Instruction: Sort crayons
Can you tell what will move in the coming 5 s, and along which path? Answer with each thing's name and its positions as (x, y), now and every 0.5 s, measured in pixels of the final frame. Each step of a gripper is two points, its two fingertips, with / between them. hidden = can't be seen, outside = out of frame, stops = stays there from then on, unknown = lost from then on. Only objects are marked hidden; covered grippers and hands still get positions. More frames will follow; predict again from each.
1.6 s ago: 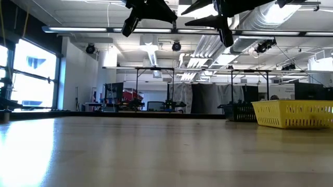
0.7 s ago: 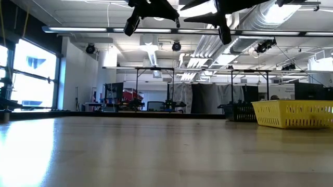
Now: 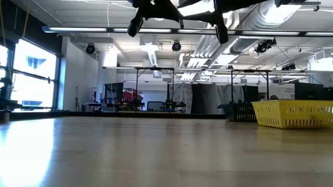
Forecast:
dark crayon: (180, 20) (184, 18) (186, 16) hidden hidden hidden hidden hidden hidden hidden hidden
robot's left gripper: (182, 19)/(182, 19) (186, 17)/(186, 17) (183, 17)/(183, 17) (152, 48)/(154, 44) (48, 90)/(49, 91) (49, 99)/(50, 100) (64, 104)/(66, 105) (67, 105)/(70, 105) (85, 108)/(88, 108) (60, 73)/(61, 74) outside
robot's right gripper: (179, 9)/(181, 17) (169, 7)/(172, 15) (173, 15)/(173, 16) (203, 27)/(204, 28) (260, 45)/(260, 45) outside outside outside outside outside (298, 50)/(299, 53)

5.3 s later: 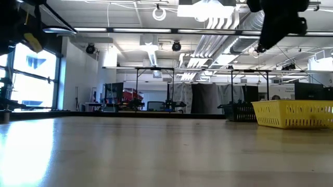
robot's left gripper: outside outside outside outside outside outside (14, 105)/(20, 106) outside outside outside outside
robot's right gripper: (265, 45)/(268, 49) (251, 42)/(254, 47) (252, 42)/(253, 47) (255, 44)/(254, 48) (260, 48)/(258, 51) (261, 49)/(258, 51) (260, 48)/(257, 51) (248, 41)/(246, 45) (240, 40)/(242, 45) stops

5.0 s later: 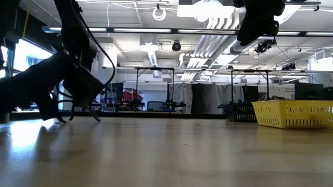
dark brown crayon: hidden (85, 118) (185, 51) (210, 32) (215, 27) (218, 26) (221, 25) hidden hidden hidden hidden
robot's left gripper: outside (85, 119)/(85, 119) (205, 35)/(206, 35) (205, 37)/(205, 37) (215, 22)/(215, 22) (217, 20)/(217, 20) (217, 18)/(218, 17) (212, 20)/(214, 13) (177, 56)/(180, 52) (171, 61)/(173, 57) (170, 60)/(173, 57)
robot's right gripper: (240, 40)/(242, 45) (238, 41)/(240, 45) (235, 41)/(239, 46) (214, 24)/(219, 32) (213, 24)/(220, 34) (214, 26)/(219, 32) (217, 28)/(218, 28) (244, 31)/(245, 32) outside outside outside

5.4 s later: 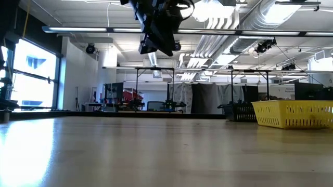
robot's left gripper: (170, 57)/(173, 53) (148, 31)/(149, 27) (131, 7)/(133, 3) stops
robot's right gripper: outside outside (296, 16)/(293, 22) (294, 10)/(289, 17) (282, 14)/(277, 20) (265, 26)/(262, 31) (254, 52)/(253, 57) (250, 59)/(251, 63) (252, 63)/(253, 66) stops

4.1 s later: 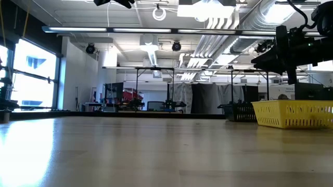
robot's left gripper: (131, 8)/(133, 5) (131, 8)/(133, 5) (131, 8)/(134, 4) (131, 8)/(134, 4) (131, 8)/(134, 4) (131, 8)/(134, 4) (134, 7)/(137, 4) (133, 16)/(135, 12) (111, 22)/(111, 18) (103, 27)/(104, 24) (97, 29)/(98, 26)

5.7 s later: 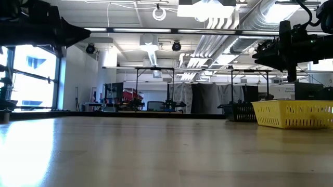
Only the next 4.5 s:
robot's left gripper: (91, 36)/(92, 33) (92, 51)/(93, 50) stops

